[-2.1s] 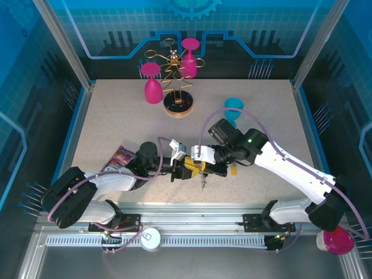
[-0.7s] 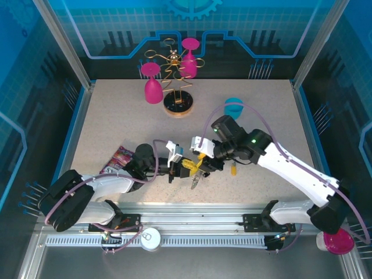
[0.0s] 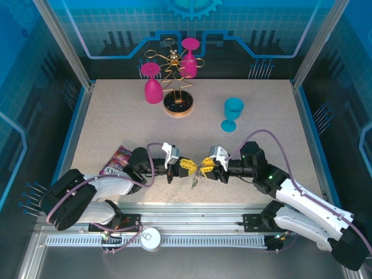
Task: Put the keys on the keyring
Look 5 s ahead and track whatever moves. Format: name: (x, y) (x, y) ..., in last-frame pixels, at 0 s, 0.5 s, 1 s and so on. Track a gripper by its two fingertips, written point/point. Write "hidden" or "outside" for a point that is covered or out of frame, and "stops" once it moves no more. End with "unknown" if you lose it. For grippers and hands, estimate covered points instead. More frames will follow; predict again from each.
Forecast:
large metal keyring holder: (195, 176) (196, 176) (196, 177) (196, 177) (195, 171) (192, 170) (191, 171) (194, 180) (194, 183) stops
key with black tag: (202, 174) (201, 174) hidden hidden (196, 173) (195, 170) (195, 174) (198, 176) stops
key with green tag: (194, 185) (194, 185) (195, 185) (194, 184) (195, 178) (193, 176) (191, 177) (196, 190) (196, 191) (200, 187) (199, 189)
robot's left gripper: (197, 167)/(197, 167) (197, 167)/(197, 167) (196, 166)/(196, 167) (196, 167)/(196, 167) (194, 161)/(194, 161) (191, 159)/(191, 159) (191, 161)/(191, 161) (193, 175)/(193, 176) (193, 179)/(193, 179) stops
robot's right gripper: (201, 169)/(202, 164) (199, 168)/(199, 165) (198, 167)/(198, 167) (197, 167)/(197, 167) (209, 161)/(216, 151) (217, 158)/(225, 153) (219, 159)/(227, 154) (224, 163)/(231, 160) (226, 164)/(234, 163) (209, 157)/(216, 155) (208, 157)/(213, 155)

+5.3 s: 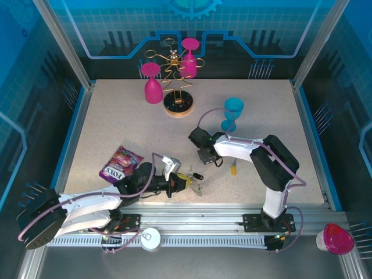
large metal keyring holder: (194, 184) (190, 183) (187, 182) (185, 181) stops
key with red tag: hidden hidden hidden hidden hidden hidden (202, 163) (201, 164) (197, 168) (194, 176) hidden
key with black tag: (197, 176) (191, 174) (185, 172) (180, 170) (179, 171) (179, 171) (178, 171) (178, 170) (177, 170) stops
key with green tag: (199, 189) (198, 190) (196, 191) (195, 191) (194, 191) (192, 191) (191, 192) (191, 192) (190, 189) (190, 188) (190, 191)
robot's left gripper: (190, 181)/(190, 181) (176, 162)/(177, 162) (183, 181)/(183, 181) (182, 187)/(182, 187) (182, 186)/(182, 186) (182, 185)/(182, 185) stops
robot's right gripper: (211, 156)/(213, 155) (211, 152)/(211, 152) (208, 158)/(209, 158) (208, 164)/(209, 164) (206, 165)/(207, 164) (205, 165)/(207, 164) (204, 163)/(205, 163) (204, 161)/(204, 161) (203, 163)/(203, 163) (194, 176)/(194, 176) (191, 185)/(191, 185)

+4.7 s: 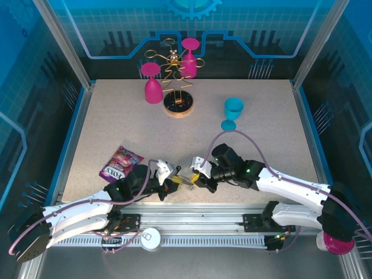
key with red tag: (192, 180) hidden hidden hidden hidden (187, 180) (189, 177) (192, 173) (208, 170) stops
key with black tag: (177, 170) (180, 166) (180, 164) (181, 163) (181, 162) (181, 162) (179, 161) stops
robot's left gripper: (182, 182)/(182, 182) (182, 183)/(182, 183) (182, 183)/(182, 183) (181, 181)/(181, 181) (180, 179)/(180, 180) (181, 179)/(182, 179) (182, 178)/(182, 178) (183, 178)/(183, 178) (170, 169)/(180, 176) (150, 176)/(161, 170) (158, 178)/(162, 170)
robot's right gripper: (193, 181)/(193, 180) (190, 185)/(190, 185) (188, 181)/(188, 180) (186, 180)/(186, 180) (186, 180)/(186, 180) (187, 179)/(187, 179) (189, 177)/(189, 177) (189, 175)/(189, 174) (210, 168)/(210, 168) (214, 171)/(214, 171) (214, 170)/(214, 170)

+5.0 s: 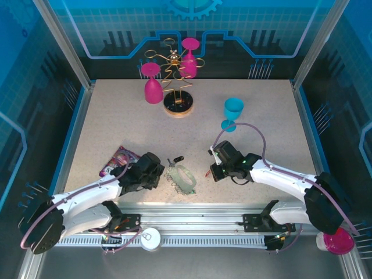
large metal keyring holder: (182, 179) (182, 179) (182, 179) (182, 178) (171, 169) (179, 161) (186, 165) (187, 168) (186, 171) stops
key with black tag: (177, 160) (177, 160) (177, 160) (177, 159) (168, 151) (185, 163) (194, 167) (194, 169) hidden hidden hidden
key with green tag: (192, 192) (192, 192) (192, 192) (192, 192) (170, 185) (176, 167) (177, 168) (176, 173) (175, 188) (178, 192) (183, 189)
robot's left gripper: (158, 178)/(162, 170) (164, 179)/(166, 172) (164, 177)/(166, 172) (166, 174)/(167, 172) (157, 159)/(157, 159) (175, 150)/(175, 150) (186, 154)/(187, 154) (187, 158)/(187, 158) (183, 160)/(183, 160) stops
robot's right gripper: (214, 170)/(214, 170) (214, 170)/(214, 169) (214, 169)/(214, 169) (214, 169)/(214, 169) (217, 168)/(217, 168) (211, 176)/(212, 176) (208, 163)/(212, 159) (192, 173)/(196, 166) (191, 162)/(193, 160) (195, 162)/(198, 155) (186, 165)/(188, 160)

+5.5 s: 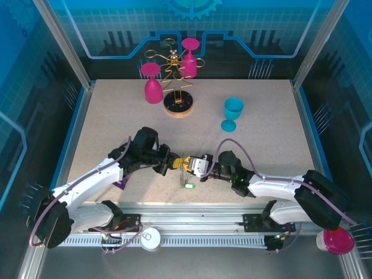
robot's left gripper: (182, 162)/(182, 162) (181, 162)/(181, 162) (174, 168)/(179, 154) (155, 146)/(166, 148) (172, 163)/(174, 176) (180, 160)/(181, 169) (181, 167)/(181, 167) (181, 167)/(181, 167) (180, 169)/(180, 169) (181, 169)/(181, 169) (179, 164)/(179, 172)
robot's right gripper: (185, 164)/(186, 161) (183, 163)/(183, 162) (184, 165)/(184, 165) (186, 166)/(186, 165) (186, 167)/(186, 167) (185, 167)/(185, 167) (185, 167)/(185, 166) (188, 168)/(190, 162) (186, 170)/(187, 166) (183, 169)/(184, 166) (183, 169)/(183, 169)

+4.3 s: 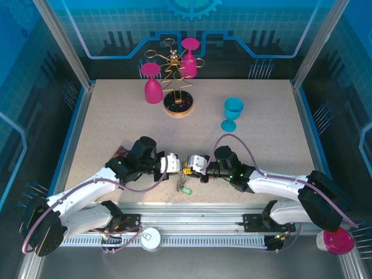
large metal keyring holder: (181, 176) (181, 177) (181, 177) (181, 177) (181, 177) (183, 173) (193, 156) (216, 139) (237, 140) (244, 144) (246, 147)
key with green tag: (186, 191) (186, 191) (186, 191) (186, 191) (186, 191) (186, 189) (191, 172) (208, 149) (228, 149) (237, 155) (245, 158)
robot's left gripper: (180, 169)/(180, 169) (180, 167)/(181, 170) (177, 165)/(178, 172) (179, 168)/(179, 169) (179, 169)/(179, 169) (178, 162)/(180, 172) (157, 140)/(169, 150) (183, 160)/(192, 169) (210, 173)/(219, 177) (212, 175)/(222, 177) (210, 176)/(219, 178)
robot's right gripper: (184, 170)/(185, 166) (183, 169)/(183, 169) (183, 169)/(183, 168) (183, 169)/(183, 169) (182, 169)/(183, 168) (183, 168)/(183, 167) (193, 143)/(193, 143) (220, 129)/(221, 128) (247, 130)/(248, 130) (255, 134)/(256, 134) (255, 135)/(255, 135)

